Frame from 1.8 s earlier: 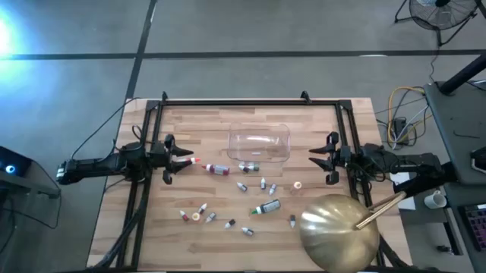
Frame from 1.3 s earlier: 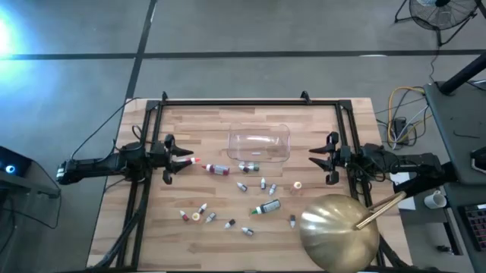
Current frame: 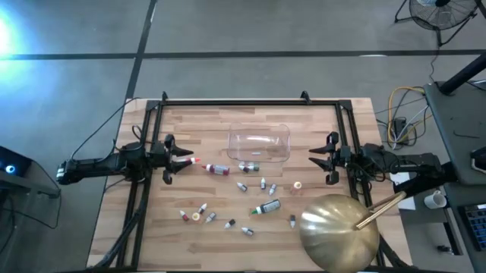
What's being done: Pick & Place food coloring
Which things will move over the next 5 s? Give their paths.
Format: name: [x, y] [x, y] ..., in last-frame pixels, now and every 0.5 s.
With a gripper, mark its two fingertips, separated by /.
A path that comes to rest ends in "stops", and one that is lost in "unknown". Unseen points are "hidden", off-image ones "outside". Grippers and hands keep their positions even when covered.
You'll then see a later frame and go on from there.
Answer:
robot's right gripper: [308, 158]/[309, 151] [309, 158]/[308, 152] [310, 143]/[309, 143] [317, 130]/[314, 130] [298, 145]/[297, 146] [293, 145]/[293, 145] [295, 157]/[298, 156] [301, 173]/[306, 166] [309, 184]/[313, 171] [300, 190]/[301, 175] [296, 191]/[296, 178]

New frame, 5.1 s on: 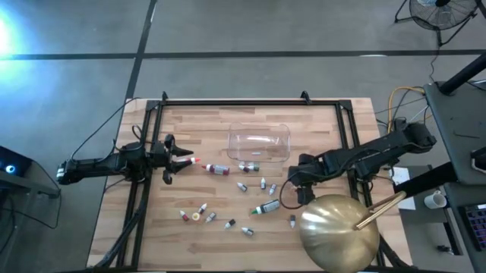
small pink bottle with pale cap: [295, 187] hidden hidden hidden [283, 171] [272, 148] hidden hidden hidden [277, 155] [277, 155]
robot's right gripper: [296, 191]/[296, 179] [296, 189]/[296, 180] [297, 189]/[298, 180] [298, 187]/[299, 181] [281, 169]/[283, 163] [277, 149]/[280, 145] [276, 157]/[280, 152] [277, 158]/[281, 152] [284, 157]/[288, 149] [274, 196]/[272, 185] [260, 213]/[257, 203]

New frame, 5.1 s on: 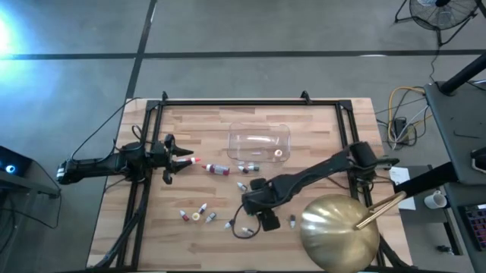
large green food coloring bottle: hidden hidden hidden hidden hidden [236, 177] [236, 180] [235, 185] stops
robot's right gripper: [259, 216]/[256, 206] [258, 216]/[255, 206] [259, 216]/[256, 207] [259, 214]/[258, 208] [233, 194]/[235, 189] [232, 172]/[236, 169] [231, 180]/[235, 176] [230, 186]/[234, 181] stops

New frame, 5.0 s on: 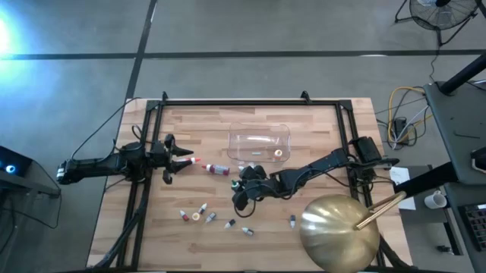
large green food coloring bottle: [236, 187] [233, 187] [227, 190] [223, 191] hidden hidden hidden [232, 203] hidden hidden hidden
robot's right gripper: [231, 187]/[235, 183] [231, 187]/[235, 183] [230, 186]/[235, 181] [226, 187]/[231, 181] [222, 196]/[227, 190] [219, 194]/[224, 188] [236, 204]/[238, 197] [241, 209]/[238, 198] [232, 211]/[228, 197] [226, 211]/[221, 198] [226, 209]/[223, 201]

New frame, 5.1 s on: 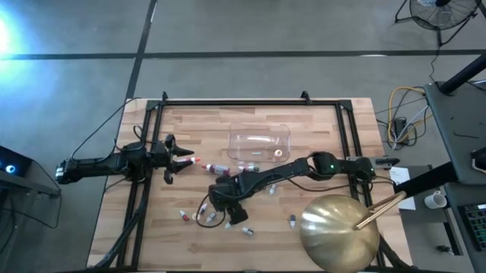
large green food coloring bottle: hidden hidden hidden hidden hidden hidden hidden [226, 171] [225, 175] [224, 180] [222, 185]
robot's right gripper: [227, 209]/[224, 201] [224, 210]/[222, 201] [224, 211]/[220, 200] [222, 211]/[219, 201] [222, 209]/[220, 203] [212, 196]/[213, 190] [203, 181]/[206, 176] [214, 171]/[219, 168] [228, 177]/[234, 173] [221, 186]/[226, 181] [217, 186]/[221, 181]

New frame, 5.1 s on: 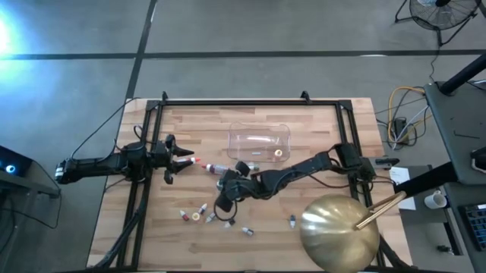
large green food coloring bottle: [222, 186] [222, 189] [222, 189] [222, 184] [226, 162] [247, 149] [259, 141] hidden hidden [260, 142] hidden
robot's left gripper: [194, 155]/[194, 162] [194, 155]/[194, 162] [194, 155]/[194, 162] [194, 155]/[194, 162] [194, 155]/[194, 162] [194, 155]/[194, 162] [194, 155]/[194, 162] [194, 155]/[194, 162] [194, 155]/[194, 162] [194, 155]/[194, 162] [192, 146]/[191, 150]
robot's right gripper: [217, 187]/[221, 181] [219, 192]/[224, 183] [219, 192]/[223, 182] [220, 189]/[222, 183] [223, 164]/[225, 160] [262, 133]/[266, 131] [261, 133]/[265, 131] [260, 132]/[266, 128] [256, 127]/[263, 122] [231, 143]/[236, 136] [228, 168]/[231, 162]

